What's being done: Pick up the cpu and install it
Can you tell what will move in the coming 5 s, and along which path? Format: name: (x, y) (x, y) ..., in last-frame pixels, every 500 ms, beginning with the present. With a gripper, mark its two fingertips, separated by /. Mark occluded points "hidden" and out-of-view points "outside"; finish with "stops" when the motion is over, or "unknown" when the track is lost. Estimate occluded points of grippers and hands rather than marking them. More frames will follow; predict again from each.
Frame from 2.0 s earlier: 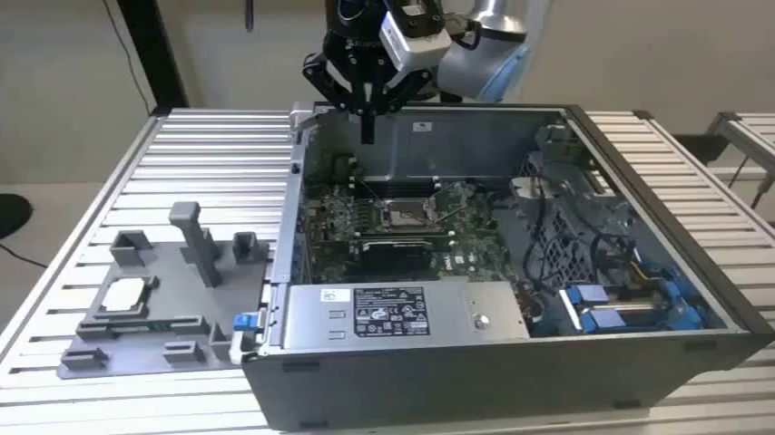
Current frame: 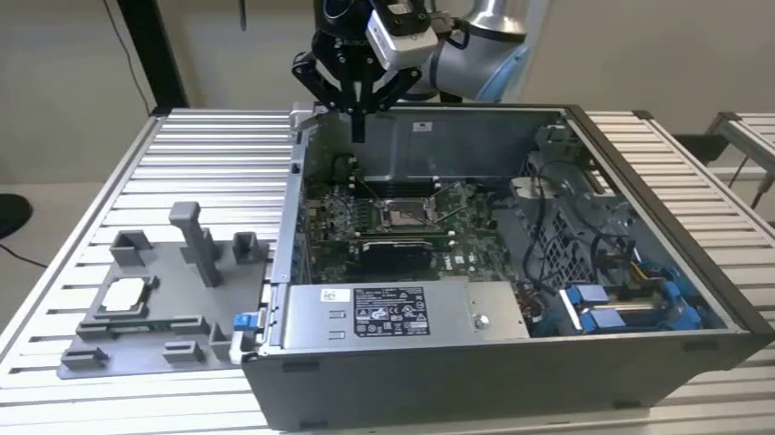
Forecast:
gripper: (359, 137)/(359, 137) (359, 137)/(359, 137) (352, 137)/(352, 137) (342, 137)/(342, 137) (330, 137)/(330, 137) (318, 137)/(318, 137) (307, 137)/(307, 137) (295, 137)/(295, 137) (284, 137)/(284, 137) (271, 137)/(271, 137) (257, 137)/(257, 137)

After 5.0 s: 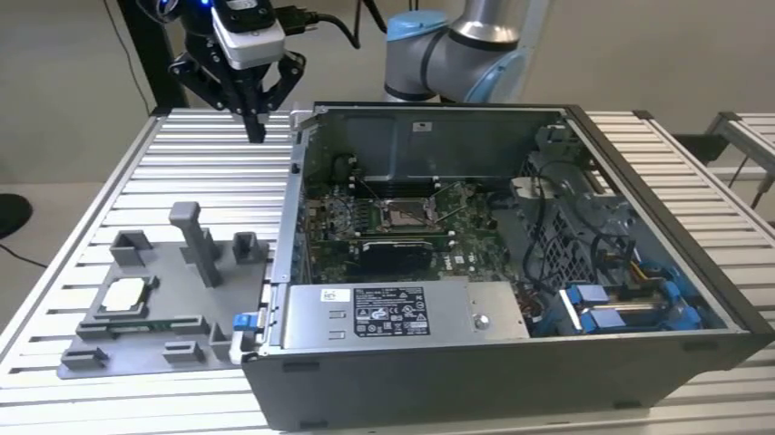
gripper: (257, 137)/(257, 137) (245, 137)/(245, 137) (237, 137)/(237, 137) (236, 137)/(236, 137) (233, 137)/(233, 137) (223, 137)/(223, 137) (206, 137)/(206, 137) (187, 137)/(187, 137) (168, 137)/(168, 137) (146, 137)/(146, 137) (125, 137)/(125, 137)

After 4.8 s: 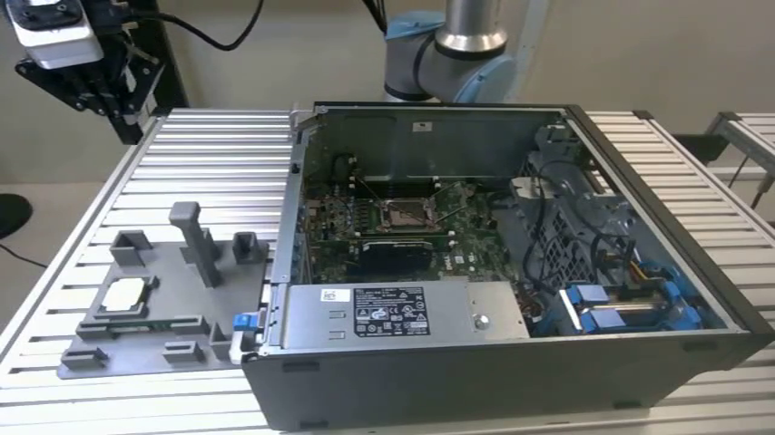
gripper: (133, 137)/(133, 137) (113, 137)/(113, 137) (93, 138)/(93, 138) (81, 138)/(81, 138) (74, 138)/(74, 138) (69, 139)/(69, 139) (65, 141)/(65, 141) (60, 146)/(60, 146) (55, 152)/(55, 152) stops

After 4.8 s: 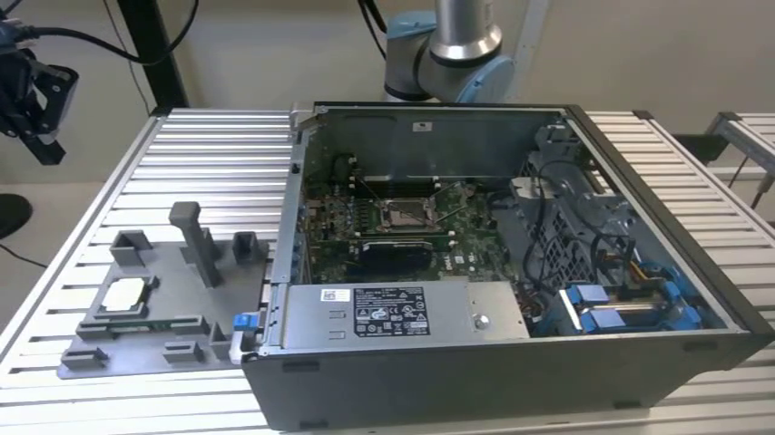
gripper: (51, 156)/(51, 156) (51, 156)/(51, 156) (51, 156)/(51, 156) (90, 144)/outside (90, 144)/outside (90, 143)/outside (90, 143)/outside (88, 145)/outside (90, 150)/outside (95, 157)/outside (100, 164)/(7, 167)

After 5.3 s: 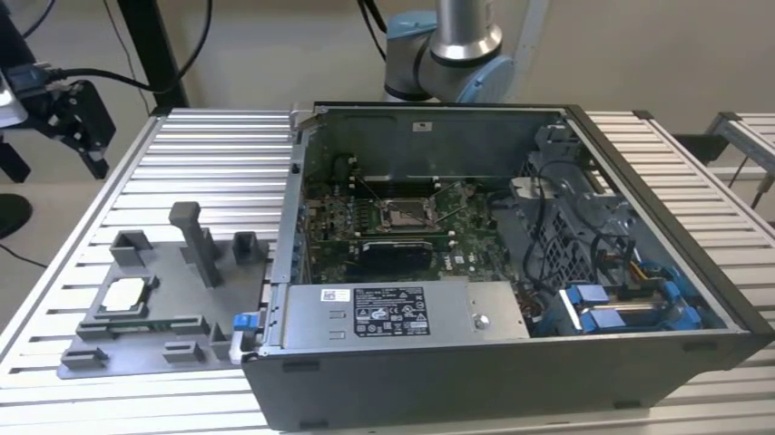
gripper: (103, 168)/(10, 171) (103, 169)/(11, 172) (104, 170)/(12, 173) (107, 175)/(16, 178) (110, 180)/(20, 183) (113, 185)/(25, 189) (116, 191)/(30, 195) (120, 196)/(35, 200) (124, 201)/(39, 204) (121, 204)/(35, 207) (124, 210)/(39, 212)

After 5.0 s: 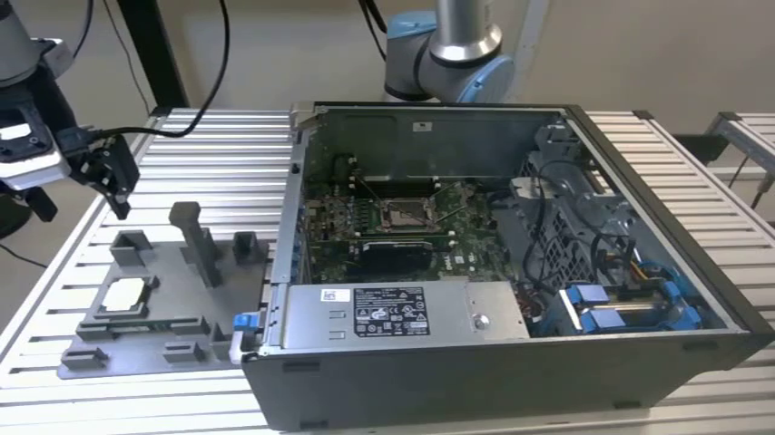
gripper: (124, 210)/(39, 212) (129, 212)/(46, 216) (132, 216)/(50, 221) (134, 221)/(53, 225) (133, 222)/(52, 226) (130, 222)/(50, 225) (130, 223)/(49, 225) (132, 227)/(52, 229) (134, 232)/(56, 235) (137, 237)/(59, 240) (138, 242)/(62, 246)

